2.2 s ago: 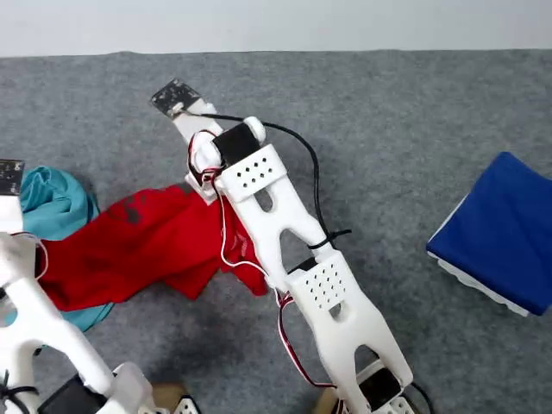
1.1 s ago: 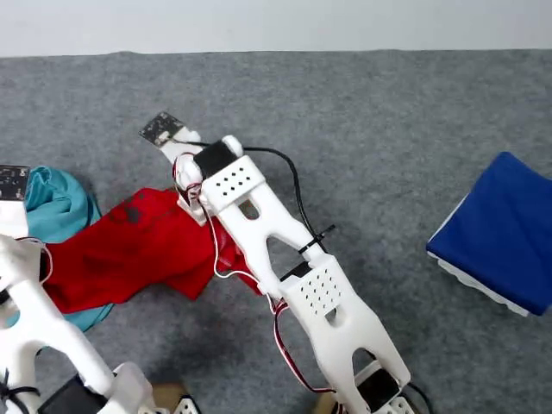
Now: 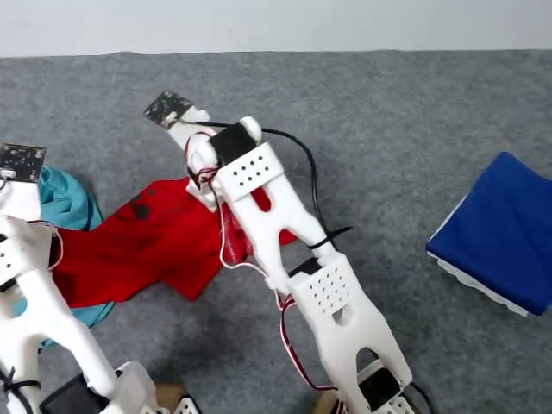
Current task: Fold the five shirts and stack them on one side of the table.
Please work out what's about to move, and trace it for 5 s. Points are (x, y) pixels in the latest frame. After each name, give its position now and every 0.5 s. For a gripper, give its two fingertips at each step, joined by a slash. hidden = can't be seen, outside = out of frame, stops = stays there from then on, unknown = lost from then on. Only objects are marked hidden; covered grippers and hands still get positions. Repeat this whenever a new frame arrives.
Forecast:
red T-shirt: (162, 239) (161, 239) (159, 238) (160, 238) (160, 238) (160, 238) (160, 239) (161, 241) (162, 240) (162, 232) (169, 209)
left gripper: (43, 248)/(38, 250) (43, 248)/(38, 249) (43, 244)/(38, 246) (41, 236)/(36, 238) (41, 236)/(36, 238) (41, 236)/(36, 238) (46, 241)/(41, 242) (51, 244)/(46, 246) (60, 246)/(55, 248) (66, 230)/(60, 232) (62, 179)/(56, 181)
right gripper: (223, 200)/(233, 192) (220, 212)/(231, 202) (222, 205)/(227, 200) (234, 206)/(239, 201) (233, 216)/(242, 205) (227, 212)/(237, 201) (227, 220)/(238, 208) (228, 224)/(237, 212) (227, 215)/(233, 208) (232, 192)/(237, 187) (264, 147)/(271, 142)

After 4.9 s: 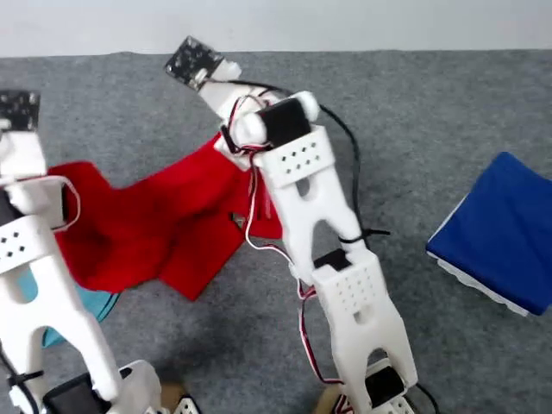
red T-shirt: (162, 216) (195, 182) (228, 149) (235, 211) (229, 239) (240, 233) (243, 224) (243, 216) (244, 216) (246, 222) (247, 231)
left gripper: (66, 195)/(60, 197) (48, 114)/(40, 117) (31, 33)/(20, 37) (6, 169)/(3, 178) (75, 128)/(68, 132) (135, 111)/(128, 112) (152, 116)/(146, 116) (160, 121)/(155, 120) (163, 137)/(158, 135) (160, 160)/(156, 158) (157, 177)/(153, 175)
right gripper: (243, 156)/(248, 152) (348, 109)/(360, 105) (453, 61)/(471, 58) (493, 143)/(515, 146) (422, 178)/(433, 177) (384, 165)/(391, 163) (376, 155)/(382, 154) (372, 149)/(378, 147) (372, 142)/(378, 140) (374, 134)/(380, 132) (373, 151)/(379, 149)

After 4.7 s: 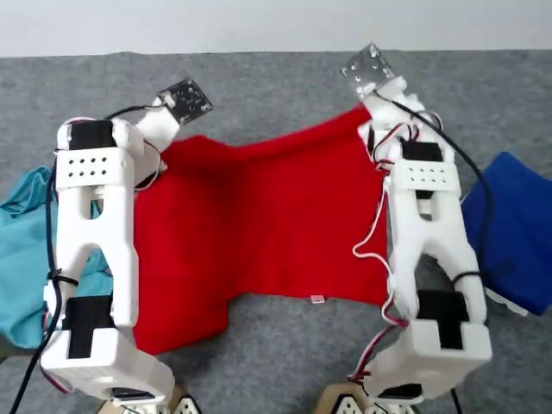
red T-shirt: (247, 224) (247, 235) (246, 248) (245, 254) stops
left gripper: (160, 169)/(155, 167) (155, 182)/(151, 179) (141, 213)/(136, 210) (140, 258)/(136, 255) (136, 291)/(122, 278) (128, 270)/(109, 251) (128, 262)/(109, 243) (129, 264)/(110, 245) (122, 260)/(103, 241) (120, 260)/(102, 242) (136, 268)/(118, 251)
right gripper: (374, 131)/(380, 129) (373, 164)/(378, 161) (377, 205)/(382, 202) (371, 243)/(377, 240) (368, 260)/(381, 250) (352, 243)/(369, 230) (345, 257)/(361, 244) (354, 283)/(368, 272) (347, 297)/(360, 287) (346, 252)/(358, 242) (361, 229)/(373, 223)

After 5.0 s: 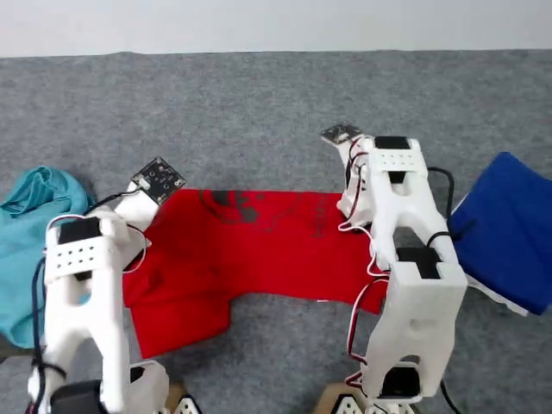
left gripper: (136, 268)/(118, 251) (88, 240)/(64, 233) outside outside outside outside outside outside outside outside outside
right gripper: (361, 229)/(373, 223) (322, 224)/(336, 216) (271, 243)/(284, 235) (220, 263)/(231, 253) (192, 271)/(202, 261) (198, 261)/(208, 252) (203, 252)/(214, 243) (200, 271)/(209, 259) (191, 309)/(196, 294) (182, 346)/(184, 328) (177, 352)/(178, 341)

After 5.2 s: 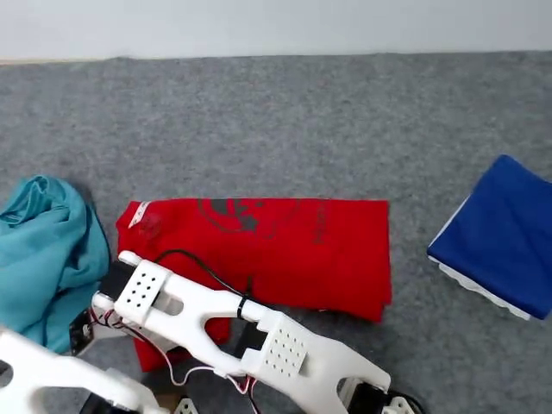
red T-shirt: (245, 265) (246, 261) (250, 258) (254, 254) stops
right gripper: (174, 350)/(175, 344) (178, 317)/(179, 311) (190, 291)/(193, 286) (203, 265)/(207, 260) (207, 245)/(214, 239) (185, 249)/(196, 236) (190, 256)/(200, 245) (195, 262)/(204, 253) (204, 267)/(212, 258) (217, 272)/(224, 264) (217, 275)/(225, 266)

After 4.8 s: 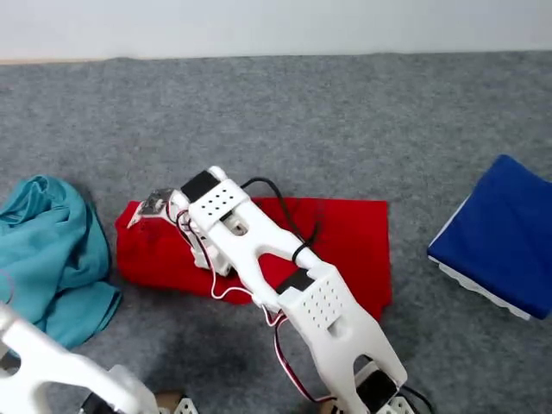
left gripper: outside outside outside outside outside (135, 260)/(97, 257) (145, 263)/(115, 259) (156, 266)/(135, 261) stops
right gripper: (226, 277)/(234, 268) (203, 273)/(211, 263) (180, 269)/(189, 258) (175, 262)/(185, 249) (242, 237)/(257, 229) (309, 212)/(330, 209) (335, 216)/(363, 214) (348, 229)/(383, 227) (348, 235)/(382, 235) (347, 226)/(381, 228) (349, 220)/(383, 223)

